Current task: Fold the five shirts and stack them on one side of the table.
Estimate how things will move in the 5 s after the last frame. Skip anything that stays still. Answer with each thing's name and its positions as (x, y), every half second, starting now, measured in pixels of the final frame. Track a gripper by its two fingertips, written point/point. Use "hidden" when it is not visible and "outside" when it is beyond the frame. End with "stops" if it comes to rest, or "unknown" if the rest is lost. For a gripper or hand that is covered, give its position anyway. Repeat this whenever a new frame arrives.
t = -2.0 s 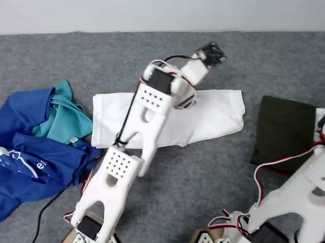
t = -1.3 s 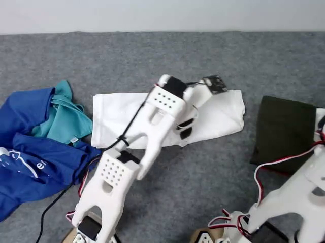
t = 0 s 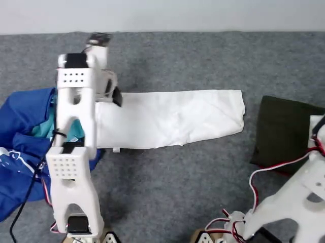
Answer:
white shirt: (166, 118) (166, 118) (160, 118) (163, 117) (178, 116) (193, 116) (194, 117) (194, 117) (194, 118) (195, 122) (195, 122)
left gripper: (96, 103)/(121, 106) (94, 113)/(118, 117) (96, 117)/(109, 119) (109, 110)/(115, 111) (144, 105)/(149, 107) (182, 105)/(187, 107) (182, 103)/(188, 106) (178, 102)/(183, 105) (167, 109)/(173, 112) (202, 131)/(206, 135) (167, 107)/(172, 110)
right gripper: (316, 147)/(321, 148) (316, 147)/(321, 148) (316, 147)/(321, 148) (316, 147)/(321, 148) (316, 147)/(321, 148) (316, 147)/(321, 148) (316, 147)/(321, 148) (315, 147)/(321, 149) (311, 150)/(317, 151) (307, 151)/(313, 152) (302, 141)/(307, 142)

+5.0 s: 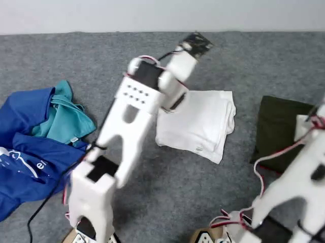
white shirt: (195, 122) (195, 122) (195, 122) (195, 122) (195, 122) (195, 121) (200, 112) stops
left gripper: (167, 107)/(172, 110) (86, 110)/(92, 112) (33, 119)/(39, 120) (18, 124)/(24, 124) (22, 125)/(28, 125) stops
right gripper: (302, 141)/(307, 142) (248, 122)/(258, 122) (219, 109)/(236, 107) (216, 105)/(235, 103) (217, 107)/(235, 105) (216, 107)/(228, 105) (223, 94)/(230, 92) (227, 94)/(233, 92) (229, 98)/(236, 96) (231, 102)/(239, 99) (216, 93)/(224, 91)

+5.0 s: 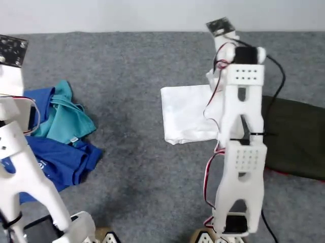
white shirt: (202, 112) (202, 112) (201, 114) (202, 114) (200, 113) (198, 110) (197, 106) (200, 97) (200, 97) (200, 97) (201, 92)
right gripper: (216, 93)/(224, 91) (186, 129)/(191, 127) (185, 129)/(190, 127) (212, 134)/(218, 132) (217, 129)/(222, 127) (215, 122)/(221, 119) (215, 112)/(221, 109) (216, 95)/(222, 91) (201, 87)/(212, 89) (193, 90)/(209, 97) (200, 94)/(210, 99)

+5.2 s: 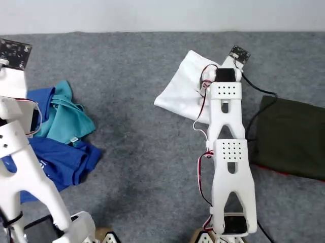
white shirt: (202, 90) (218, 90) (238, 96) (261, 109) (285, 123) (300, 134) (301, 139) (301, 140) (301, 140) (300, 140) (297, 141)
right gripper: (204, 96)/(210, 99) (219, 90)/(225, 92) (240, 93)/(246, 95) (272, 108)/(276, 111) (303, 123)/(306, 126) (322, 131)/(324, 134) (312, 125)/(317, 128) (277, 115)/(283, 117) (271, 113)/(277, 115) (280, 134)/(286, 136) (270, 126)/(276, 127)

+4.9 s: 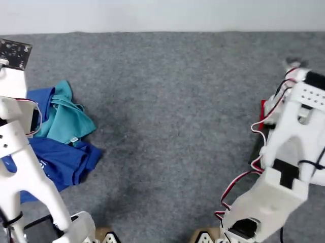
blue printed shirt: (36, 154) (36, 154) (36, 154) (36, 154) (35, 153) (30, 141) (78, 122) (142, 127) (160, 138) stops
teal shirt: (57, 120) (57, 120) (57, 120) (57, 120) (57, 120) (57, 122) (55, 126) stops
left gripper: (27, 128)/(33, 129) (30, 135)/(36, 136) (33, 143)/(39, 143) (55, 165)/(71, 163) (63, 167)/(78, 165) (49, 127)/(55, 127) (98, 92)/(104, 93) (161, 95)/(170, 101) (160, 129)/(172, 137) (135, 154)/(143, 158) (105, 157)/(122, 164)
right gripper: (270, 127)/(276, 129) (272, 121)/(278, 123) (275, 116)/(281, 117) (279, 137)/(285, 139) (278, 162)/(283, 164) (289, 167)/(295, 169) (297, 171)/(302, 173) (295, 174)/(300, 176) (294, 174)/(299, 177) (280, 170)/(287, 171) (218, 148)/(233, 144)

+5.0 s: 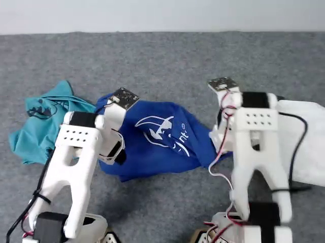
blue printed shirt: (160, 138) (160, 138) (161, 136) (161, 137) (156, 141) (154, 148) (154, 152) (155, 153) (158, 158) (158, 162) (158, 167)
left gripper: (105, 157)/(122, 164) (111, 170)/(124, 175) (117, 164)/(122, 167) (113, 164)/(121, 168) (100, 160)/(115, 164) (91, 145)/(113, 147) (100, 118)/(123, 121) (124, 105)/(141, 111) (133, 120)/(139, 123) (116, 134)/(127, 137) (99, 148)/(116, 151)
right gripper: (218, 148)/(233, 144) (202, 147)/(218, 142) (203, 139)/(209, 135) (209, 124)/(215, 121) (216, 136)/(221, 132) (220, 159)/(225, 155) (218, 182)/(223, 178) (220, 182)/(225, 178) (225, 182)/(231, 178) (226, 184)/(231, 180) (226, 186)/(231, 182)

